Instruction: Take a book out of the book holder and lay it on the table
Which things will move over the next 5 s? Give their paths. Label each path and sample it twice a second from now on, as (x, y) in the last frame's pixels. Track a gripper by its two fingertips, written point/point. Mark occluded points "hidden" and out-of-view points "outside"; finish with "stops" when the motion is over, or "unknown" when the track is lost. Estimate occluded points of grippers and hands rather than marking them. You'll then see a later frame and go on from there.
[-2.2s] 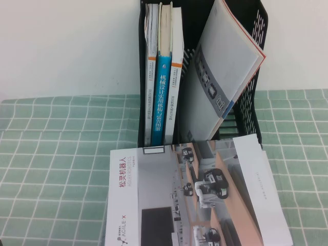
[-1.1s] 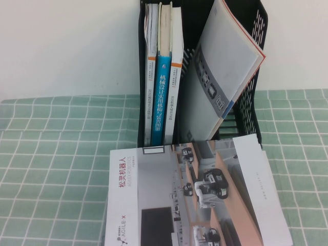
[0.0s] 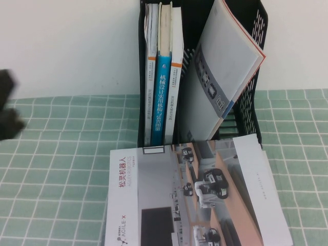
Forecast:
white book with grey stripe: (218, 76) (218, 76) (214, 76) (211, 76) (212, 76) (217, 76) (218, 76) (218, 76) (217, 76) (214, 76) (213, 76)
robot's left gripper: (17, 78)/(17, 77) (239, 73)/(239, 74) (288, 65)/(288, 65) (242, 58)/(242, 58) (248, 57)/(249, 57) (257, 49)/(257, 49) (270, 52)/(270, 52) (259, 56)/(260, 56) (268, 41)/(268, 41) (259, 63)/(259, 63) (254, 54)/(254, 54)
robot's right gripper: outside outside (302, 110)/(302, 110) (281, 110)/(281, 110) (261, 105)/(268, 100) (258, 109)/(269, 101) (258, 109)/(269, 101) (257, 101)/(268, 93) (254, 104)/(265, 95) (257, 102)/(268, 93) (259, 100)/(271, 91)

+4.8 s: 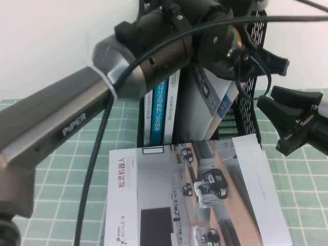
white and orange Leador brochure: (225, 74) (225, 74) (225, 74) (224, 74) (223, 74) (224, 73) (228, 62) (224, 79) (213, 119) (202, 158) (193, 178)
white book with grey stripe: (210, 75) (216, 76) (214, 76) (207, 75) (202, 75) (195, 74) (202, 75) (211, 76) (214, 76) (217, 76) (218, 77)
robot's left gripper: (249, 69)/(249, 69) (273, 32)/(273, 32) (263, 50)/(263, 50) (244, 62)/(245, 62) (240, 63)/(240, 63) (225, 73)/(225, 73) (207, 48)/(207, 48) outside outside outside outside
robot's right gripper: (259, 100)/(271, 91) (259, 100)/(271, 92) (257, 105)/(268, 98) (253, 104)/(266, 96) (230, 92)/(245, 85) (231, 90)/(234, 88) (234, 85)/(235, 85) (274, 6)/(275, 6) (241, 60)/(242, 59) (206, 164)/(206, 163) (166, 217)/(166, 216)

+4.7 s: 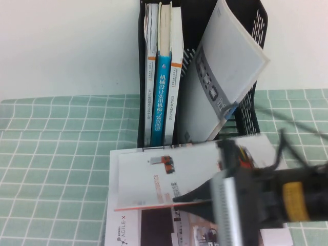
white and orange Leador brochure: (197, 174) (190, 181) (186, 186) stops
robot's left gripper: outside outside outside outside (17, 107)/(17, 107) (76, 165)/(76, 165) (94, 184)/(94, 184) (93, 183)/(93, 183) (1, 205)/(1, 205) outside outside
robot's right gripper: (178, 201)/(178, 200) (154, 224)/(154, 221) outside/(145, 223) (127, 224)/(127, 220) (268, 86)/(268, 86) outside outside outside stops

